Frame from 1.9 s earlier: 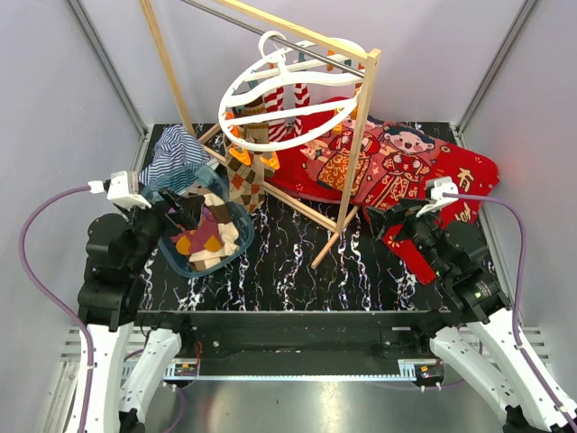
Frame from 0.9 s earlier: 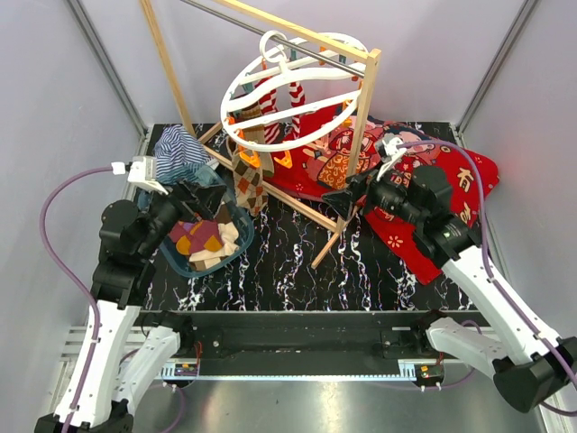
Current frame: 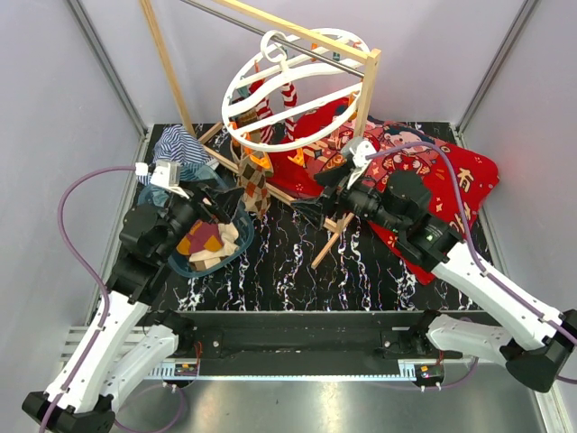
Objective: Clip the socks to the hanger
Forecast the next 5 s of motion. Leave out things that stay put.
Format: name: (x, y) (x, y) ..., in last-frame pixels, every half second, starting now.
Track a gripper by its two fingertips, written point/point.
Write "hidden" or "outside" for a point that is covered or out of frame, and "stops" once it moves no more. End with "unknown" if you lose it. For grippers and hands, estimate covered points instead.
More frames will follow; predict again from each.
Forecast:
white round clip hanger: (296, 89) (296, 88) (296, 87) (290, 85) (288, 83) (287, 83) (288, 83) (286, 84) (286, 82) stops
robot's left gripper: (217, 180)/(243, 186) (215, 187)/(242, 188) (226, 191)/(251, 188) (230, 191)/(255, 187) (231, 191)/(255, 187) (231, 186)/(256, 186) (233, 180)/(259, 187) (240, 178)/(263, 185) (245, 180)/(265, 186) (261, 175)/(274, 180) (210, 190)/(230, 186)
robot's right gripper: (292, 201)/(313, 176) (262, 205)/(286, 177) (251, 176)/(280, 153) (248, 161)/(277, 142) (246, 154)/(273, 139) (249, 149)/(263, 142) (249, 149)/(260, 145) (253, 152)/(262, 151) (262, 151)/(269, 151) (263, 151)/(269, 151) (267, 151)/(274, 151)

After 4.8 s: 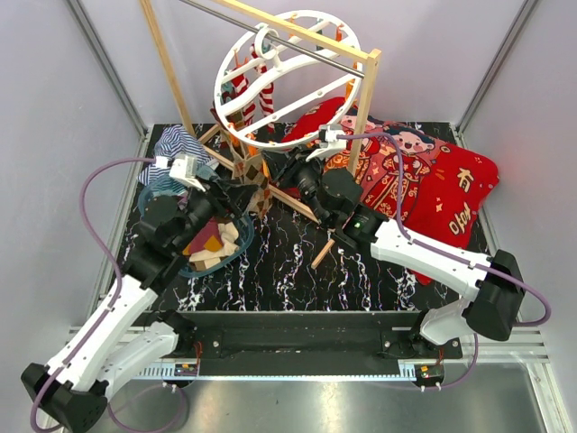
purple and maroon striped sock: (188, 229) (188, 229) (188, 226) (188, 227) (188, 227) (190, 224) (192, 220) (192, 222) (192, 221) (184, 201) (233, 210)
robot's left gripper: (238, 181)/(255, 183) (172, 210)/(190, 198) (164, 209)/(174, 202) (176, 213)/(182, 208) (182, 210)/(182, 210) (176, 188)/(176, 188) (191, 198)/(191, 198) (196, 206)/(198, 205) (192, 200)/(192, 200) (181, 170)/(181, 170) (222, 173)/(222, 173)

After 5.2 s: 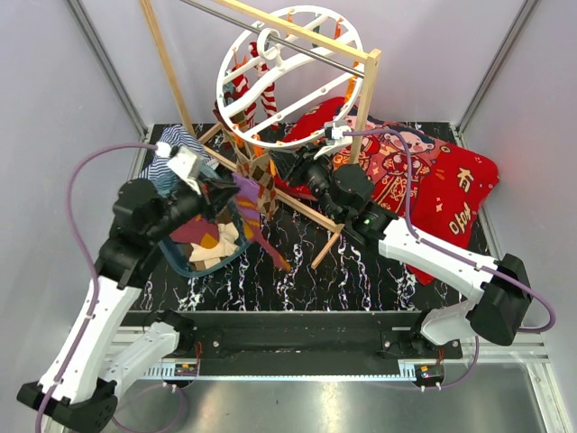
purple and maroon striped sock: (255, 216) (271, 214) (275, 208) (275, 205) stops
robot's left gripper: (239, 185)/(239, 185) (269, 192)/(269, 192) (268, 176)/(268, 176) (267, 171)/(267, 171) (270, 178)/(270, 178) (267, 176)/(267, 176) (267, 177)/(267, 177) (268, 175)/(268, 175) (268, 172)/(268, 172) stops
robot's right gripper: (272, 151)/(278, 150) (272, 151)/(278, 150) (272, 151)/(278, 149) (272, 151)/(278, 149) (272, 151)/(278, 148) (272, 151)/(278, 149) (271, 152)/(277, 149) (271, 152)/(277, 149) (270, 152)/(276, 150) (270, 152)/(275, 150) (268, 162)/(288, 152)

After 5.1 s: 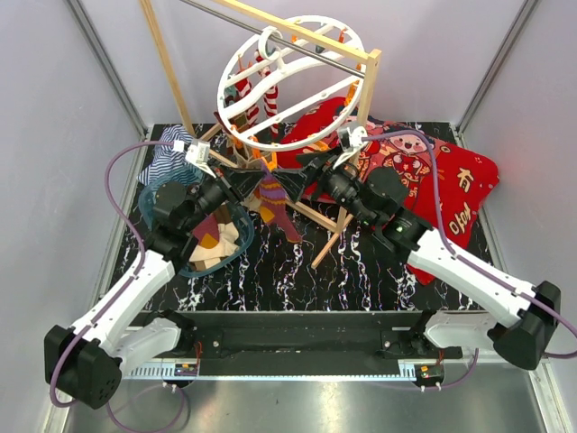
purple and maroon striped sock: (275, 203) (263, 201) (261, 201) (260, 201) (260, 201) (260, 200) stops
robot's left gripper: (264, 170)/(264, 170) (253, 169)/(253, 169) (249, 169)/(249, 169) (248, 169)/(248, 169) (248, 169)/(248, 169) (244, 170)/(246, 171) (233, 169)/(246, 174) (251, 177)/(267, 189) (248, 178)/(267, 186) (190, 197)/(211, 191) (182, 219)/(190, 214)
robot's right gripper: (273, 170)/(295, 156) (295, 193)/(319, 173) (289, 190)/(313, 171) (277, 171)/(301, 151) (273, 169)/(291, 155) (278, 162)/(285, 157) (277, 161)/(284, 157) (277, 162)/(283, 160) (278, 164)/(284, 163) (282, 165)/(287, 164) (284, 166)/(290, 164)

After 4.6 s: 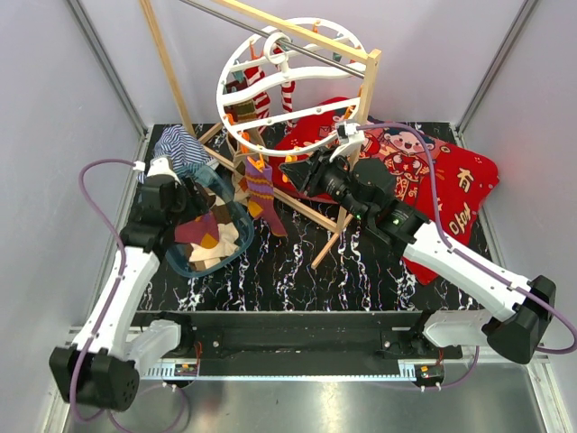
purple and maroon striped sock: (193, 226) (193, 226) (193, 226) (192, 226) (186, 219) (169, 189) (192, 194) (232, 219) (262, 218) (278, 210) (283, 208)
robot's left gripper: (186, 207)/(204, 199) (178, 218)/(185, 213) (180, 209)/(185, 206) (187, 211)/(188, 210) (176, 199)/(176, 199) (146, 155)/(146, 155) (171, 157)/(171, 157) (216, 187)/(216, 187) (263, 192)/(263, 192) (277, 185)/(277, 185) (277, 176)/(277, 176)

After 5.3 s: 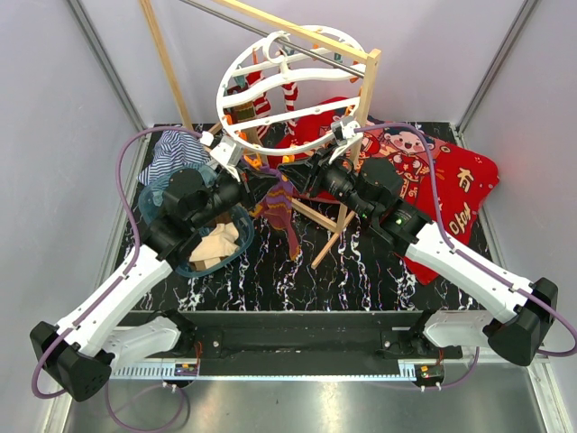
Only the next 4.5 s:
purple and maroon striped sock: (268, 197) (268, 197) (267, 197) (264, 198) (265, 197) (259, 193) stops
purple and maroon striped sock: (283, 208) (282, 210) (281, 208) (280, 206) (279, 205) (269, 199) (264, 199) stops
robot's left gripper: (278, 177)/(278, 177) (279, 178)/(279, 178) (278, 176)/(278, 176) (278, 169)/(278, 169) (277, 167)/(277, 167) (262, 163)/(262, 163) (255, 163)/(255, 163) stops
robot's right gripper: (281, 166)/(286, 162) (281, 165)/(286, 162) (280, 165)/(285, 162) (279, 164)/(284, 161) (278, 178)/(298, 164) (305, 196)/(327, 177) (294, 185)/(317, 167) (286, 169)/(309, 149) (282, 162)/(302, 144) (280, 162)/(300, 144)

